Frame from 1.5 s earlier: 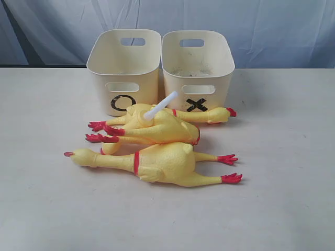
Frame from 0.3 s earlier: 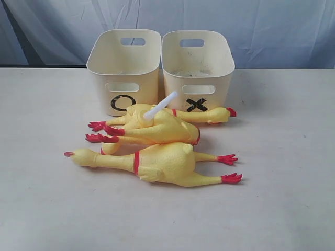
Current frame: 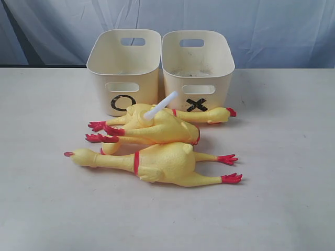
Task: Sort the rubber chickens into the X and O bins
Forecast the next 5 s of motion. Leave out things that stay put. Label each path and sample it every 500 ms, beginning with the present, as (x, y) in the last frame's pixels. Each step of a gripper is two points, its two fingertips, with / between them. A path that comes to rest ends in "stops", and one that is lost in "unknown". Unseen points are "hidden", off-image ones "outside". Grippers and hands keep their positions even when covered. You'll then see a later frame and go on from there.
robot's right gripper: outside outside outside outside outside outside (315, 102)/(315, 102) (215, 119)/(215, 119) (189, 147)/(199, 140) (175, 125)/(199, 117) (147, 121)/(171, 111)

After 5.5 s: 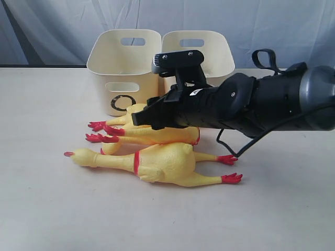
robot's right gripper: (144, 113)/(168, 107) (148, 108)/(166, 104) (150, 103)/(167, 100) (147, 91)/(165, 90) (141, 93)/(160, 91) (138, 98)/(159, 97) (134, 105)/(158, 102) (134, 97)/(159, 92) (153, 118)/(176, 110) (157, 119)/(180, 111) (157, 118)/(180, 110)

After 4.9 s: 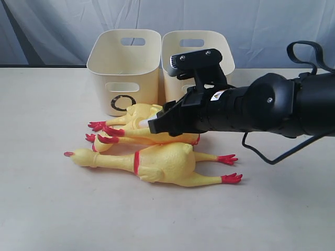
chicken head and neck with white tube: (129, 131) (129, 131) (129, 131) (129, 131) (127, 118) (126, 104) (125, 88) (132, 59) (159, 44) (200, 38) (202, 70)
robot's right gripper: (157, 118)/(180, 110) (157, 121)/(181, 114) (147, 117)/(171, 110) (154, 116)/(163, 113) (154, 112)/(161, 110) (154, 98)/(161, 96) (149, 58)/(157, 57) (159, 21)/(168, 20) outside outside (199, 21)/(209, 21)

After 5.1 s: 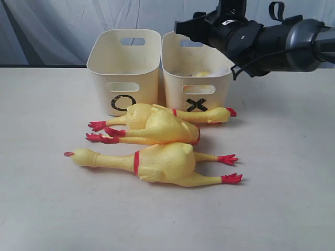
headless rubber chicken body: (159, 131) (159, 131) (159, 131) (159, 131) (159, 131) (159, 131) (159, 131) (154, 117) (147, 92) (157, 47) (183, 21)
robot's right gripper: (193, 21)/(214, 22) (167, 25)/(194, 19) (146, 104)/(160, 79) (126, 142)/(126, 109) (121, 147)/(122, 116) (122, 139)/(122, 126) (124, 141)/(124, 133) (120, 122)/(120, 114) (111, 76)/(112, 66) outside outside

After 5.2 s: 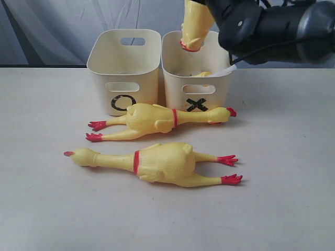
headless rubber chicken body: (198, 16) (195, 32) (196, 49) (192, 55) stops
robot's left gripper: outside outside outside outside outside outside outside outside outside outside (56, 96)/(56, 96)
robot's right gripper: outside outside (181, 15)/(187, 11) (174, 17)/(199, 3) outside outside outside (207, 32)/(207, 32) (235, 96)/(235, 96) (283, 104)/(283, 104) (280, 114)/(280, 114)

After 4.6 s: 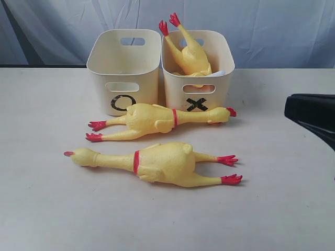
whole rubber chicken: (158, 164) (158, 164) (158, 164) (158, 164) (158, 164) (160, 166) (166, 165) (167, 110) (148, 22) (99, 18) (94, 41)
robot's left gripper: outside (64, 108)/(65, 109) (102, 134)/(100, 162) (107, 144)/(105, 170) (108, 149)/(106, 173) (114, 159)/(112, 170) (117, 171)/(115, 181) (114, 128)/(117, 138) (110, 65)/(117, 72) (82, 54)/(90, 57) (85, 62)/(92, 64)
robot's right gripper: (285, 104)/(285, 104) (280, 115)/(280, 115) (278, 121)/(278, 121) (277, 122)/(277, 122) (277, 122)/(277, 122) (277, 123)/(277, 123) (277, 123)/(277, 123) (277, 123)/(277, 123) (277, 124)/(277, 124) (276, 126)/(276, 126) (275, 128)/(275, 128)

